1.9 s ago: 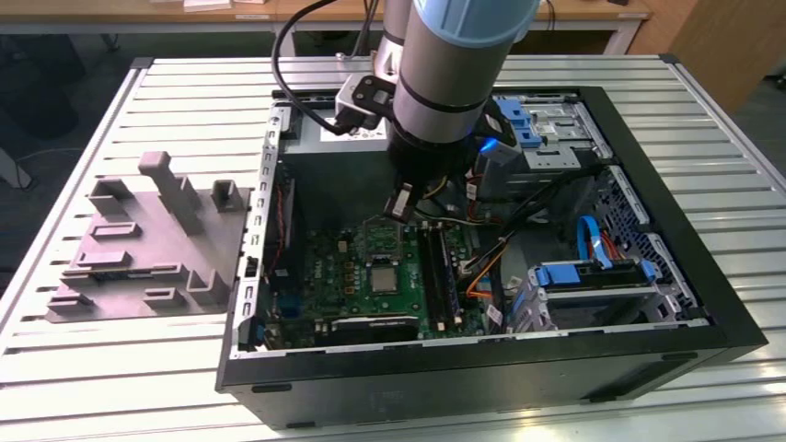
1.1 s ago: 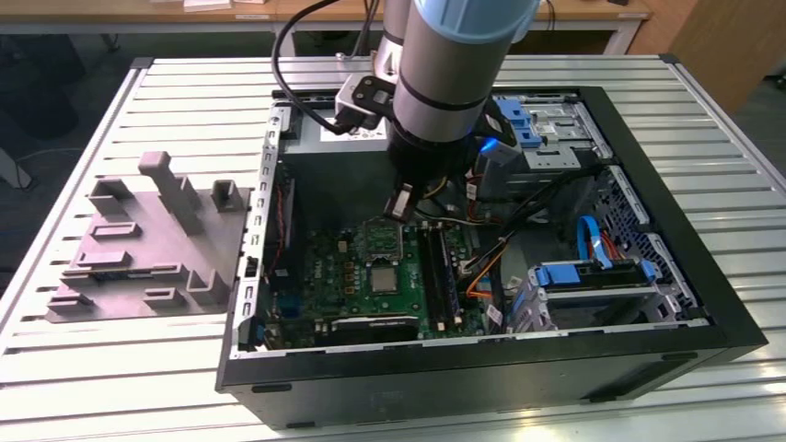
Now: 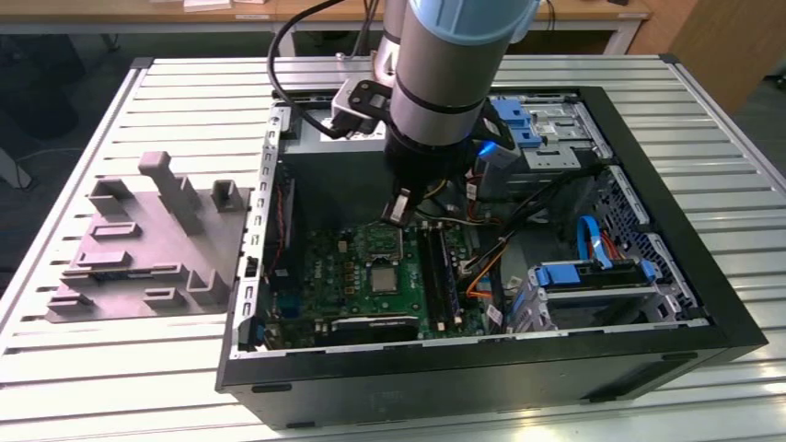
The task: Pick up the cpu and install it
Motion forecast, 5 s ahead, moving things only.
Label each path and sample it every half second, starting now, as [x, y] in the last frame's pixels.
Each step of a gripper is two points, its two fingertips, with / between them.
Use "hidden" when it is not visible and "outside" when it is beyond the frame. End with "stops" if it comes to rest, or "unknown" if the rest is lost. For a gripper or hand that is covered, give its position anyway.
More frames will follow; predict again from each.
metal CPU socket load plate: [382, 243] [382, 244] [382, 244] [382, 245] [382, 246] [382, 248] [382, 250] [383, 268] [383, 281] stops
gripper: [405, 220]/[405, 220] [405, 222]/[405, 222] [405, 224]/[405, 224] [406, 225]/[405, 226] [406, 228]/[406, 228] [406, 231]/[406, 232] [407, 235]/[406, 235] [407, 238]/[407, 239] [404, 243]/[404, 243] [398, 247]/[398, 247] [396, 254]/[396, 255]

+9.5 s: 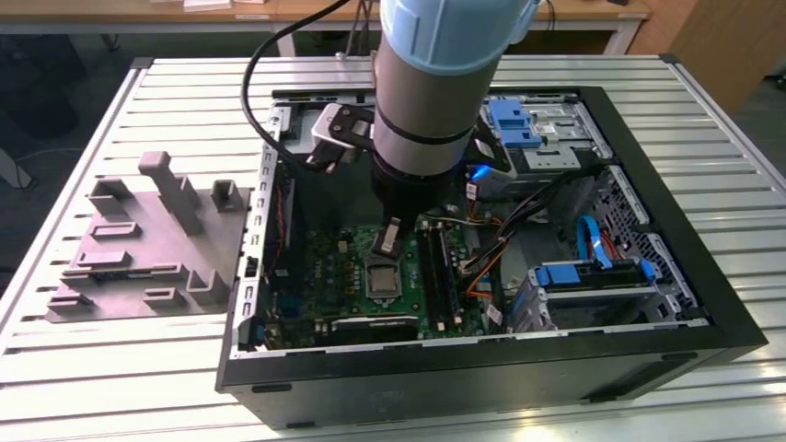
gripper: [400, 243]/[399, 243] [405, 242]/[404, 243] [411, 241]/[411, 241] [413, 240]/[412, 240] [414, 236]/[414, 236] [418, 230]/[418, 231] [421, 227]/[421, 228] [421, 222]/[421, 223] stops

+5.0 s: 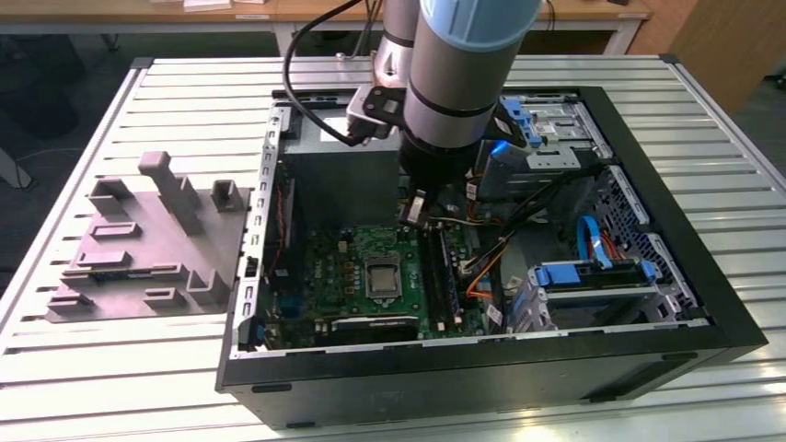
gripper: [420, 220]/[419, 220] [417, 220]/[417, 220] [415, 220]/[415, 221] [413, 222]/[413, 223] [413, 227]/[413, 227] [413, 230]/[413, 231] [413, 231]/[413, 231] [413, 231]/[413, 231] [413, 232]/[413, 232] [413, 235]/[413, 236] [413, 238]/[413, 239]

